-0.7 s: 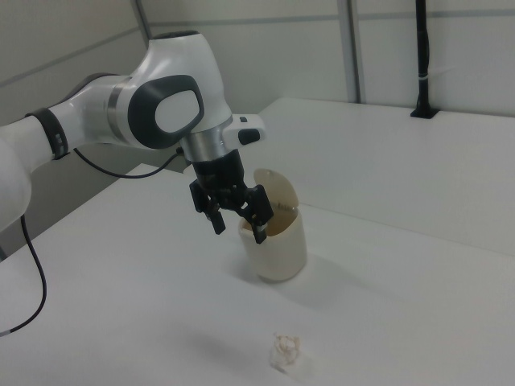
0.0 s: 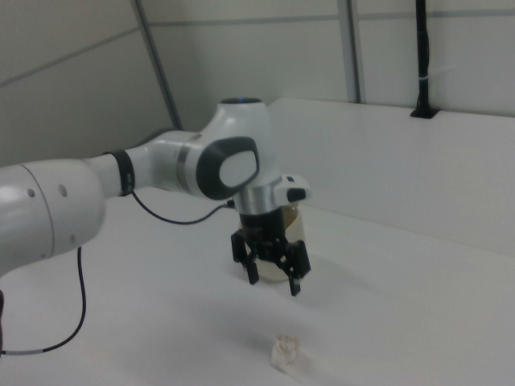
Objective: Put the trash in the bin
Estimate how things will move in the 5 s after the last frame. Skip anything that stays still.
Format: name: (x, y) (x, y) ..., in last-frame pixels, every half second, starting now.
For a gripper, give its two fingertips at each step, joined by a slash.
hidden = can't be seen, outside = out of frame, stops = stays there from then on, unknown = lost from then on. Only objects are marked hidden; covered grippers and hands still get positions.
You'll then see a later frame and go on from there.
crumpled white paper: (285, 353) (286, 352) (287, 352) (287, 314) (286, 273) hidden hidden hidden hidden hidden hidden
gripper: (295, 292)/(257, 283) (311, 348)/(268, 339) (305, 355)/(270, 348) (306, 337)/(289, 334) (290, 249)/(273, 249) (283, 218)/(264, 217) (281, 218)/(246, 214) (272, 239)/(235, 232) (248, 236)/(215, 226) stops

